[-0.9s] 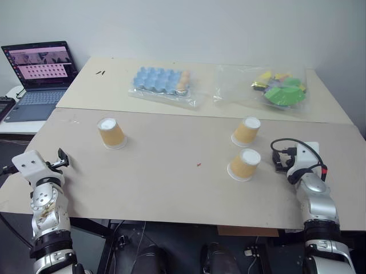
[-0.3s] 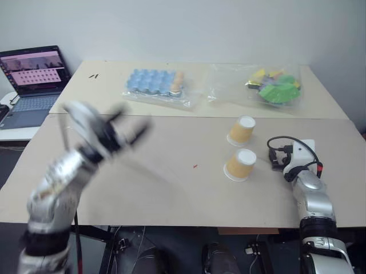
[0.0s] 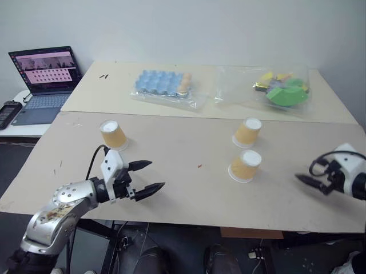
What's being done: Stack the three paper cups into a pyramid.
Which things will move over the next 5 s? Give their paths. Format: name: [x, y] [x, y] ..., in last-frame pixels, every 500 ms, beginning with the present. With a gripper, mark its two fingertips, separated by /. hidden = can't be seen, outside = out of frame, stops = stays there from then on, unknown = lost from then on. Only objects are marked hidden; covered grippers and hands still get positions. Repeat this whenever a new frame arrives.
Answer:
tan paper cup: [245, 166] [247, 167] [220, 163] [192, 160] [174, 158] [176, 158] [172, 157] stops
tan paper cup: [247, 133] [249, 133] [248, 133] [247, 133] [247, 132] [251, 134] [246, 132] [246, 131] [244, 129] [224, 138] [200, 157]
left gripper: [165, 183]/[152, 162] [169, 181]/[156, 160] [169, 179]/[155, 159] [168, 177]/[154, 157] [168, 178]/[153, 159] [168, 178]/[154, 159] [168, 176]/[153, 157] [168, 175]/[153, 156] [166, 175]/[151, 156] stops
right gripper: [295, 175]/[314, 160] [250, 180]/[260, 161] [219, 172]/[227, 152] [188, 164]/[194, 143] [168, 161]/[171, 142] [200, 147]/[205, 127] [235, 152]/[247, 138] [239, 129]/[256, 118] [236, 121]/[253, 111] [217, 133]/[229, 120] [193, 158]/[198, 139]

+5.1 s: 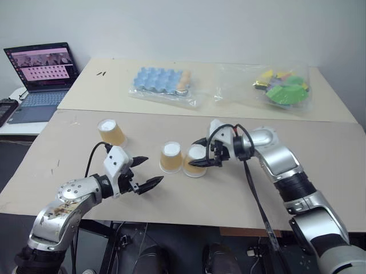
tan paper cup: [112, 134] [113, 134] [114, 134] [114, 134] [113, 134] [114, 133] [156, 108] [177, 120] [186, 126] [187, 133] [188, 136]
left gripper: [164, 176]/[149, 158] [143, 170]/[124, 157] [116, 161]/[93, 155] [122, 136]/[99, 127] [128, 127]/[104, 118] [127, 124]/[106, 118] [171, 105]/[151, 90] [192, 121]/[178, 100] [201, 130]/[189, 107] [201, 137]/[196, 115] [202, 139]/[201, 117]
right gripper: [188, 163]/[192, 143] [190, 150]/[196, 129] [194, 132]/[204, 110] [205, 145]/[217, 125] [207, 150]/[219, 131] [206, 147]/[218, 128] [203, 149]/[215, 129] [205, 152]/[218, 133] [207, 152]/[221, 134] stops

